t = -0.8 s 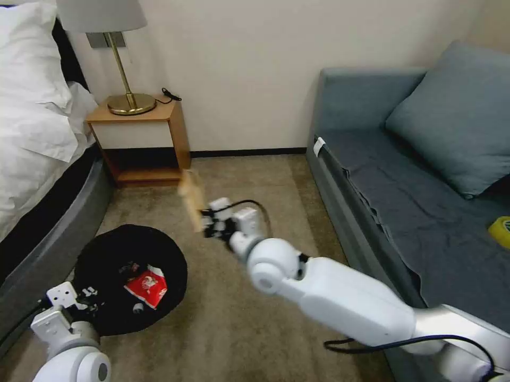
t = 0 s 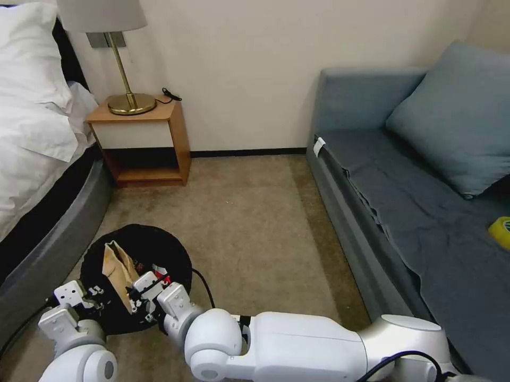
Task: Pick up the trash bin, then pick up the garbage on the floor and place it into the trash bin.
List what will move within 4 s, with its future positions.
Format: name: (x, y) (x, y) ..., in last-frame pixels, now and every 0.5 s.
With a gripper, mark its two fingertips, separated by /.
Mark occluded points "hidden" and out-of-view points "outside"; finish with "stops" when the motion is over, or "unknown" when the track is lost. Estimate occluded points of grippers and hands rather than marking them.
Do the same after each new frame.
trash bin with black liner: (135, 279) (143, 284) (155, 306) (152, 301) (151, 299) (154, 300) stops
brown paper bag: (122, 275) (146, 302) (163, 315) stops
robot's left gripper: (90, 284)/(91, 283) (101, 290)/(102, 289) (118, 317)/(119, 316) (114, 318)/(119, 313) (80, 288)/(110, 273) (81, 259)/(126, 252) (109, 251)/(153, 250) (112, 254)/(156, 252) (107, 259)/(152, 255)
robot's right gripper: (138, 283)/(130, 288) (166, 254)/(139, 272) (188, 236)/(152, 257) (192, 235)/(157, 255) (200, 226)/(164, 242) (271, 176)/(234, 188) (384, 176)/(334, 179) (391, 207)/(341, 205) (374, 222)/(328, 219)

